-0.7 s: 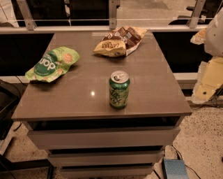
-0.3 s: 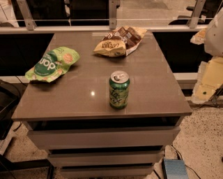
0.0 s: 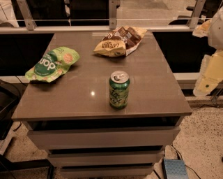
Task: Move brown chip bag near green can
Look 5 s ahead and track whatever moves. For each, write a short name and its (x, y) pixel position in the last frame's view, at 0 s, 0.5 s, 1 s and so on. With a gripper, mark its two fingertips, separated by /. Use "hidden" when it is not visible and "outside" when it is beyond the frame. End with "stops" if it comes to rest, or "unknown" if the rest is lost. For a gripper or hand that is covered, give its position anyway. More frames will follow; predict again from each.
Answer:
robot gripper: (198, 94)/(194, 34) (186, 75)/(183, 19) (172, 61)/(170, 12) (161, 53)/(159, 9) (157, 55)/(156, 10) (140, 56)/(144, 17) (126, 58)/(133, 23) (117, 60)/(124, 30) (114, 57)/(120, 36) (115, 53)/(121, 38) (121, 50)/(125, 40)

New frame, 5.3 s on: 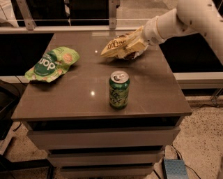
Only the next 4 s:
brown chip bag: (127, 45) (134, 54) (138, 61) (141, 65) (143, 68) (143, 68) (143, 69) stops
robot gripper: (127, 49)/(128, 41) (135, 58)/(135, 50) (141, 66)/(140, 56) (145, 74)/(143, 62) (147, 78)/(145, 65) (147, 77)/(145, 65) (149, 79)/(145, 63) (160, 89)/(151, 49) (178, 90)/(170, 41)

